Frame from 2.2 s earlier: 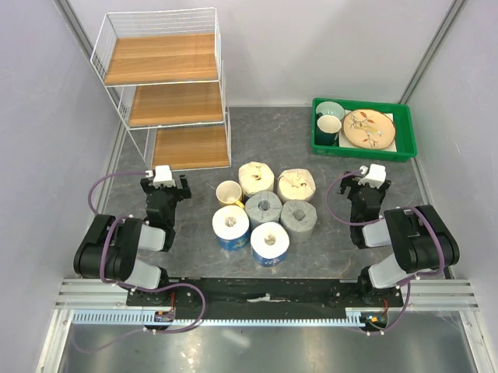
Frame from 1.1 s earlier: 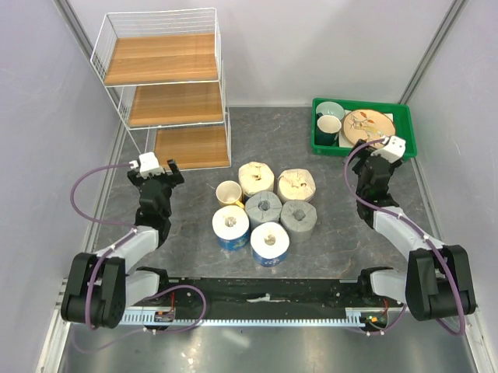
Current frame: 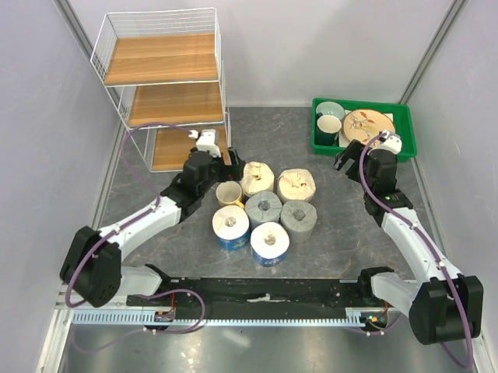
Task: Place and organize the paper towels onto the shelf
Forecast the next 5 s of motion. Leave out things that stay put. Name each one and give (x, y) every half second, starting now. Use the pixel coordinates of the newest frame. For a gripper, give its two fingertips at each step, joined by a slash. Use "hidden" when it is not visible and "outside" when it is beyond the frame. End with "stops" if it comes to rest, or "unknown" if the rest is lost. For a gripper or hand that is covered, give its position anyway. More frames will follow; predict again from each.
cream wrapped paper roll: (256, 181) (256, 181) (256, 181) (257, 180) (258, 177) (260, 171) (254, 150) (202, 126) (160, 74) (134, 44) (117, 38)
robot's left gripper: (220, 162)/(244, 162) (233, 172)/(257, 175) (235, 169)/(255, 172) (240, 170)/(256, 172) (248, 171)/(252, 171) (250, 160)/(254, 161) (240, 138)/(245, 140) (183, 119)/(188, 120) (125, 64)/(133, 63) (107, 44)/(115, 43) (95, 32)/(102, 30)
robot's right gripper: (337, 155)/(361, 165) (337, 159)/(360, 169) (336, 161)/(360, 171) (336, 161)/(360, 170) (336, 161)/(360, 170) (335, 161)/(359, 170) (335, 162)/(358, 171) (332, 163)/(354, 173) stops

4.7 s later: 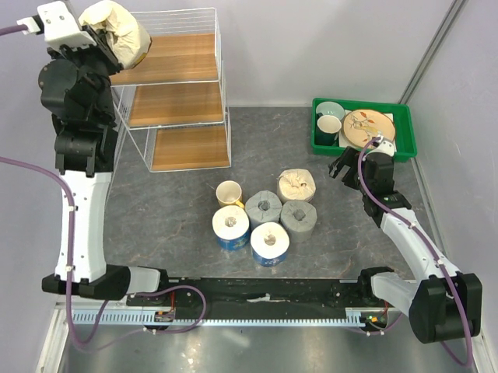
cream wrapped paper roll: (114, 35) (119, 40) (126, 44) (131, 44) (135, 36) (137, 32) stops
robot's left gripper: (92, 31)/(100, 29) (98, 39)/(104, 37) (102, 39)/(108, 37) (104, 40)/(117, 36) (101, 38)/(124, 31) (116, 55)/(139, 49) (169, 137)/(188, 137) (198, 150)/(216, 152) (269, 168)/(289, 176) (277, 169)/(297, 177) (281, 177)/(298, 185)
robot's right gripper: (330, 165)/(353, 174) (329, 166)/(352, 175) (328, 166)/(351, 175) (329, 166)/(351, 175) (329, 166)/(351, 175) (329, 165)/(352, 174) (313, 162)/(335, 167) (315, 165)/(339, 172) (340, 158)/(363, 170) stops

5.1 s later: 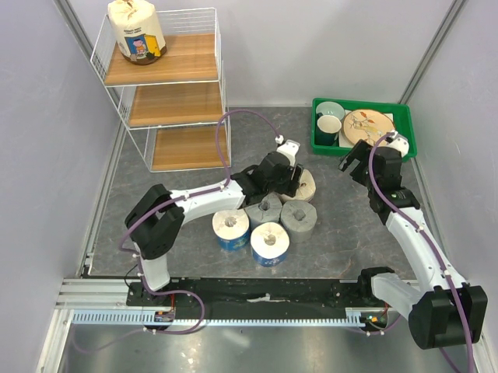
cream wrapped paper roll: (296, 188) (297, 188) (303, 182) (300, 131) (241, 65) (146, 10) (153, 9) (166, 22) (174, 27) (177, 33) (174, 36)
robot's left gripper: (281, 177)/(298, 185) (286, 177)/(297, 183) (291, 180)/(298, 183) (302, 134)/(310, 138) (186, 31)/(201, 33) outside (142, 3)/(155, 2) (145, 17)/(156, 16) (153, 23)/(163, 22) (154, 29)/(165, 28) (152, 32)/(163, 31)
robot's right gripper: (343, 158)/(366, 171) (343, 158)/(366, 171) (340, 162)/(363, 175) (346, 148)/(371, 160) (344, 153)/(368, 166) (341, 160)/(365, 172) (340, 160)/(364, 172) stops

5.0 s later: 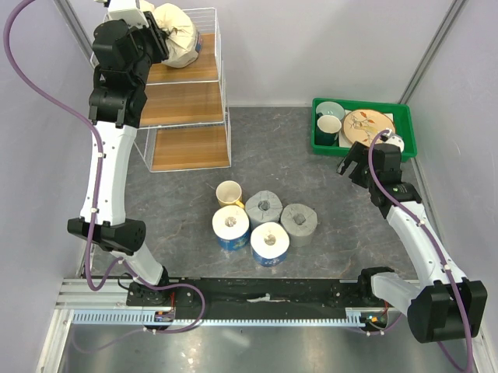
cream wrapped paper roll: (174, 36) (177, 35) (179, 33) (183, 31) stops
robot's left gripper: (152, 32)/(163, 31) (146, 32)/(169, 29) (145, 31)/(170, 28) (144, 30)/(170, 27) (145, 39)/(170, 36) (167, 122)/(188, 120) (206, 182)/(225, 182) (230, 196)/(249, 200) (245, 196)/(263, 203) (247, 198)/(266, 205) (249, 200)/(267, 207)

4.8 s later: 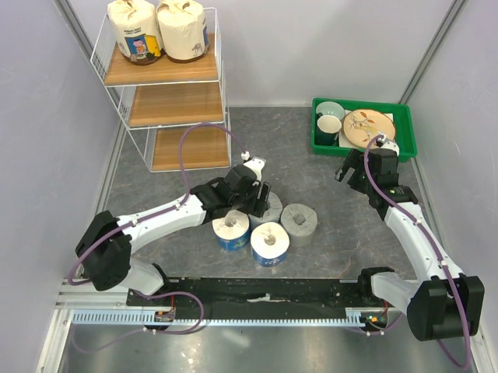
grey wrapped paper roll: (264, 211) (265, 211) (266, 211) (266, 211) (274, 190) (223, 156) (178, 133) (158, 117) (153, 108) (156, 104) (158, 101)
robot's left gripper: (248, 200)/(266, 207) (252, 200)/(267, 206) (256, 200)/(265, 204) (257, 200)/(265, 204) (263, 181)/(271, 184) (222, 149)/(233, 152) (157, 132)/(168, 131) (135, 112)/(145, 110) (134, 105)/(143, 102) (138, 97)/(146, 94) (139, 95)/(148, 92)

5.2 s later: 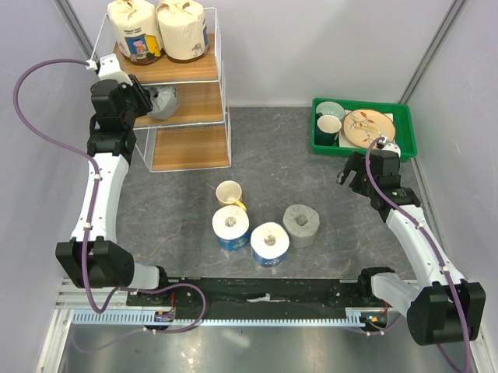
grey wrapped paper roll: (159, 101) (158, 102) (158, 104) (158, 109) (159, 115) (162, 132) (167, 155) (170, 159) (169, 154) (171, 153) (173, 152)
robot's left gripper: (139, 95)/(148, 92) (139, 95)/(148, 92) (138, 98)/(147, 95) (138, 108)/(147, 105) (138, 112)/(148, 109) (141, 134)/(149, 131) (148, 155)/(156, 152) (153, 159)/(160, 156) (152, 156)/(159, 151) (156, 157)/(161, 152) (157, 155)/(163, 149)

